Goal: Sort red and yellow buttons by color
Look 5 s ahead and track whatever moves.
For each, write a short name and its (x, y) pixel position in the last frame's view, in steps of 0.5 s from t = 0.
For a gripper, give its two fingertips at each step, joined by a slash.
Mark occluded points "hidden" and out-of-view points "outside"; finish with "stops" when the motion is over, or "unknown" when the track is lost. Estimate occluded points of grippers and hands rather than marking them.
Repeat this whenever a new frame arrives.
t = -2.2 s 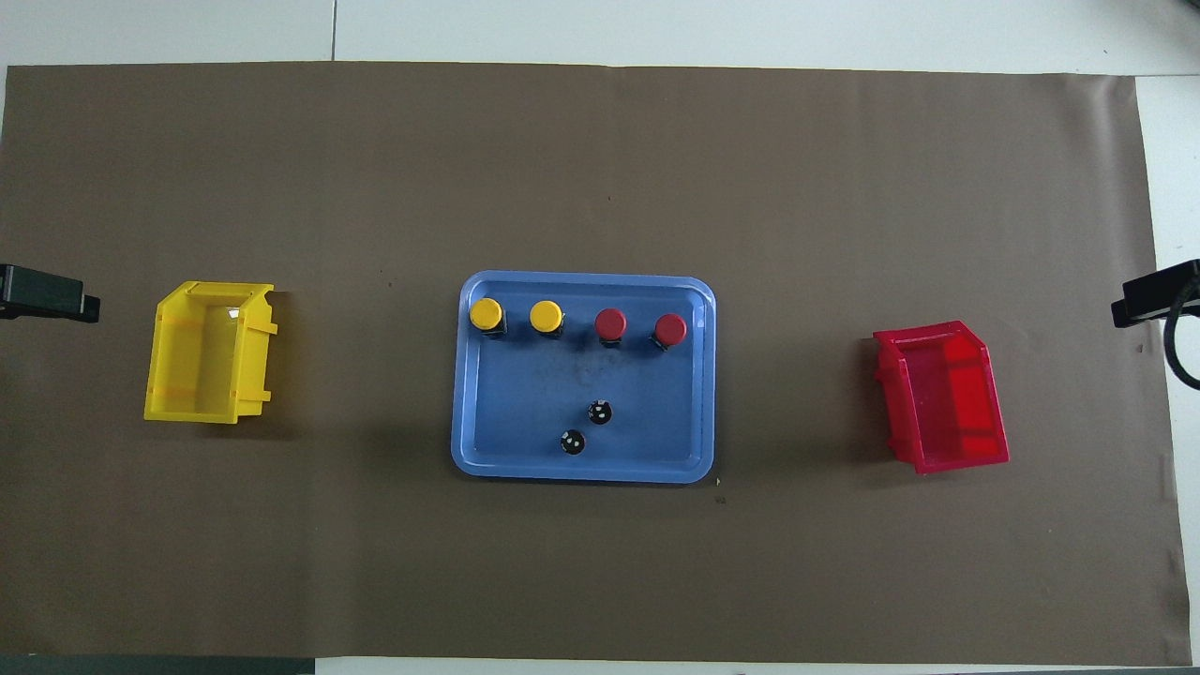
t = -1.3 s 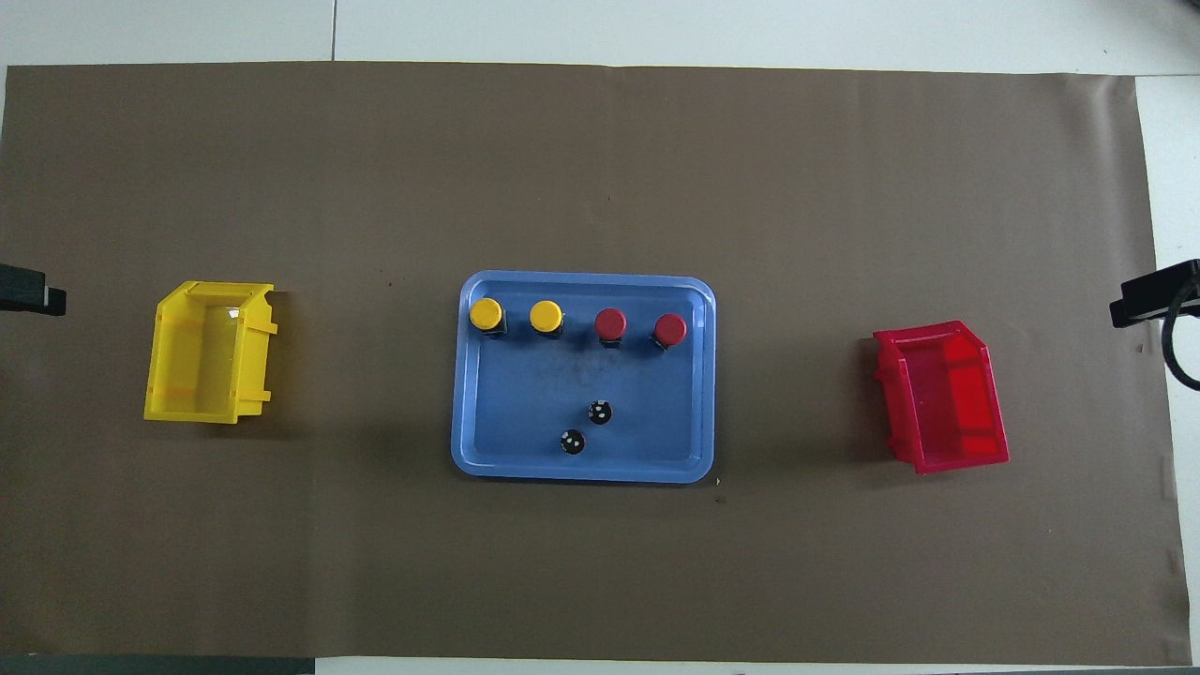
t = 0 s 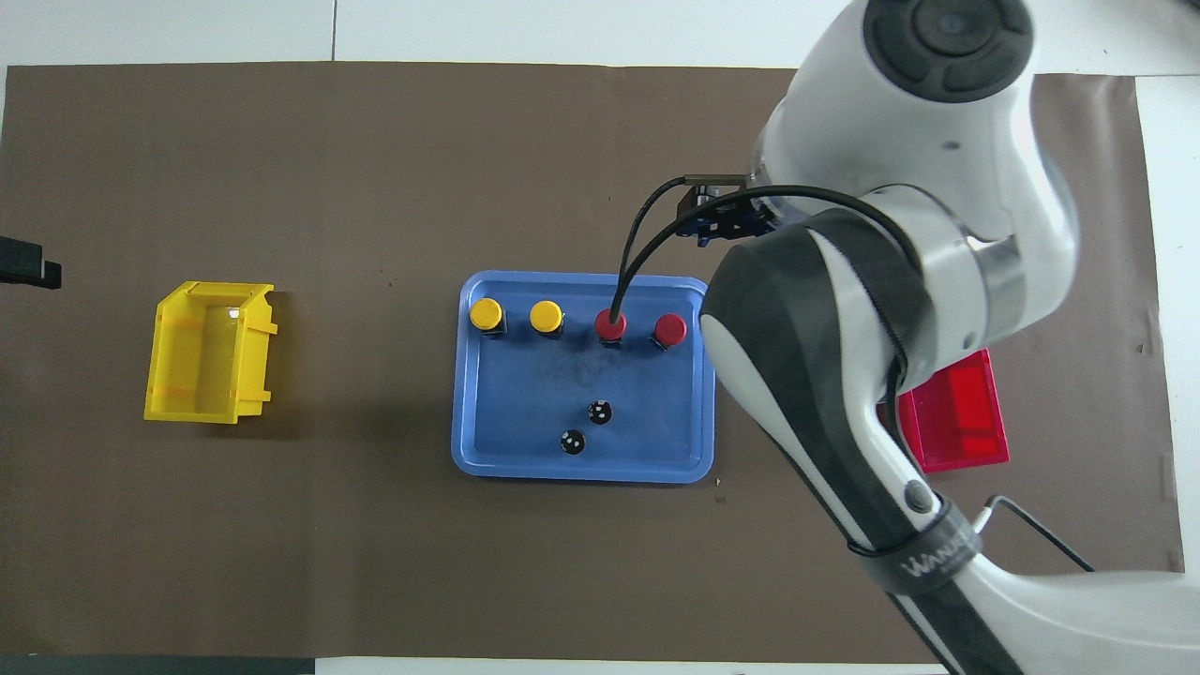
robot's left gripper: (45, 275)/outside (36, 273)/outside (43, 276)/outside (54, 275)/outside (79, 272)/outside (101, 271)/outside (233, 259)/(135, 272) (427, 267)/(348, 289) (485, 285)/(414, 307) (509, 295)/(444, 318) (506, 302)/(461, 320)
robot's right gripper: (802, 239)/(711, 234) (720, 291)/(646, 286) (713, 324)/(648, 320) (702, 325)/(649, 322) (689, 334)/(652, 333) (706, 315)/(674, 314) (874, 309)/(837, 310) (948, 364)/(911, 366) (978, 391)/(943, 392) (992, 412)/(958, 413) (973, 426)/(941, 427)

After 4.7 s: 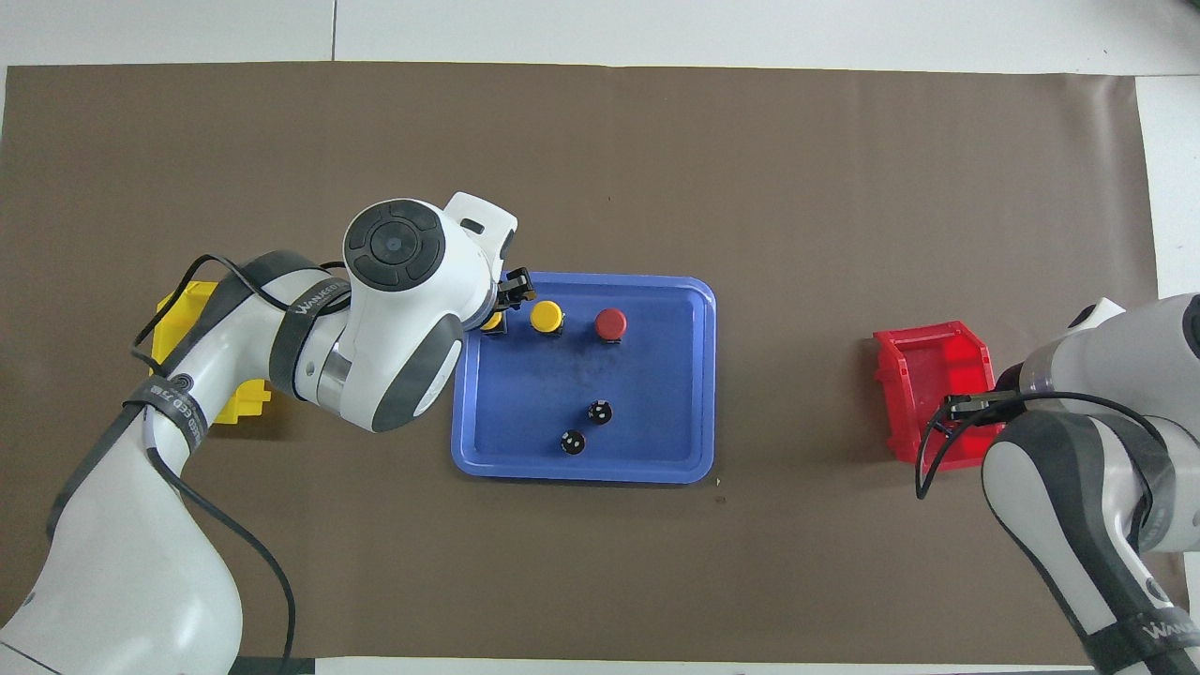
yellow button: (487, 317) (487, 317) (470, 320) (290, 305) (196, 317) (171, 345) (188, 368) (199, 379) stops
robot's left gripper: (512, 298)/(450, 320) (502, 305)/(466, 319) (486, 305)/(456, 317) (315, 290)/(277, 302) (169, 297)/(131, 304) (166, 333)/(132, 338) (193, 358)/(160, 363) (208, 373)/(177, 379) (219, 368)/(162, 377) (206, 342)/(127, 353) (304, 307)/(220, 322)
robot's right gripper: (985, 415)/(952, 416) (971, 424)/(939, 426) (969, 425)/(934, 427) (979, 420)/(931, 425) (1004, 374)/(951, 382) (853, 311)/(783, 315) (670, 292)/(597, 289) (636, 283)/(574, 282) (640, 300)/(586, 299) (637, 308)/(586, 309) (626, 312)/(596, 312)

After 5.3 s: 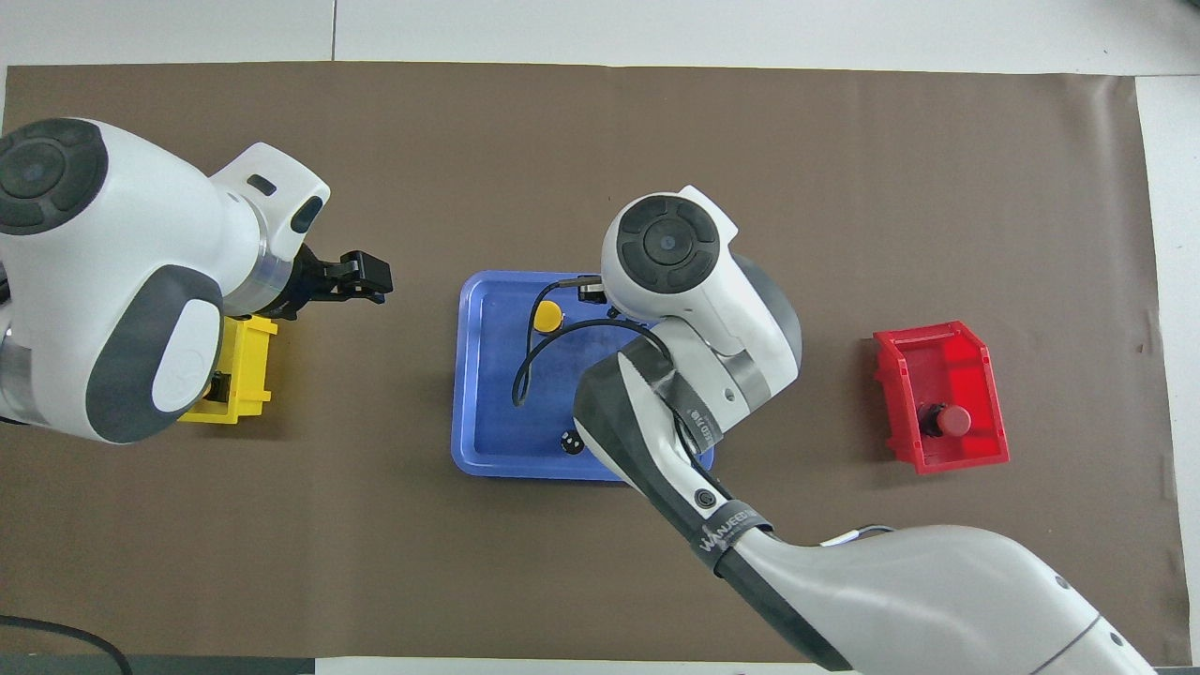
red button: hidden (844, 285) (950, 317) (947, 350) (948, 365) (941, 375) stops
yellow button: (546, 317) (546, 317) (546, 317) (546, 317) (546, 317) (550, 318) (526, 312) (409, 298) (226, 289) (175, 302) (197, 311)
robot's left gripper: (372, 292)/(291, 308) (500, 281)/(422, 299) (571, 291)/(501, 307) (572, 284)/(508, 299) (566, 296)/(510, 309) (571, 305)/(530, 316) (559, 300)/(529, 309) (430, 281)/(394, 292) (237, 276)/(200, 283) (184, 288)/(151, 294) (207, 300)/(176, 306)
robot's right gripper: (653, 293)/(622, 294) (888, 262)/(851, 266) (983, 293)/(951, 299) (969, 328)/(939, 335) (962, 353)/(932, 360) (952, 360)/(923, 367) (958, 361)/(915, 370) (963, 358)/(919, 368) (1014, 326)/(958, 339) (1100, 329)/(1012, 350) (1149, 310)/(1051, 332)

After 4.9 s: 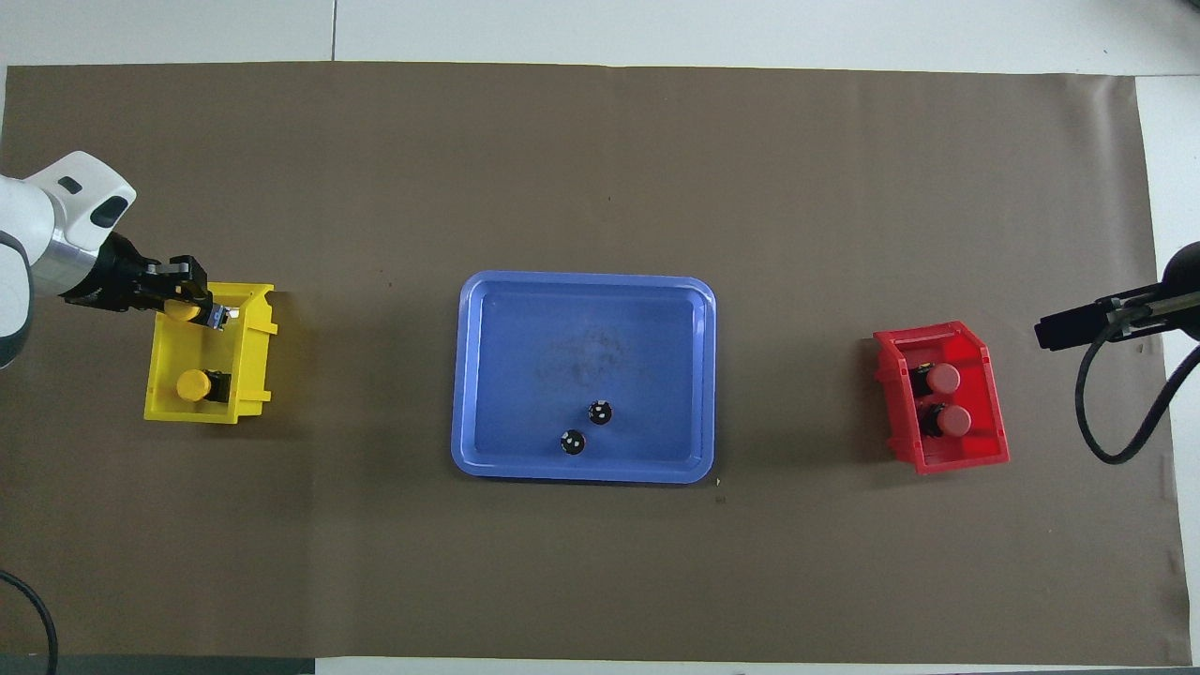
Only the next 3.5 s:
robot's left gripper: (202, 298)/(169, 304) (204, 303)/(173, 309) (214, 314)/(184, 321) (223, 315)/(187, 324) (219, 301)/(168, 314) (183, 267)/(108, 283) (133, 252)/(41, 262) (122, 267)/(25, 272)
robot's right gripper: (1145, 311)/(1048, 333) (1171, 300)/(1067, 322) (1166, 295)/(1062, 311) (1161, 295)/(1056, 310) (1161, 296)/(1056, 311) (1165, 298)/(1059, 308) (1172, 306)/(1065, 309) (1177, 304)/(1070, 306)

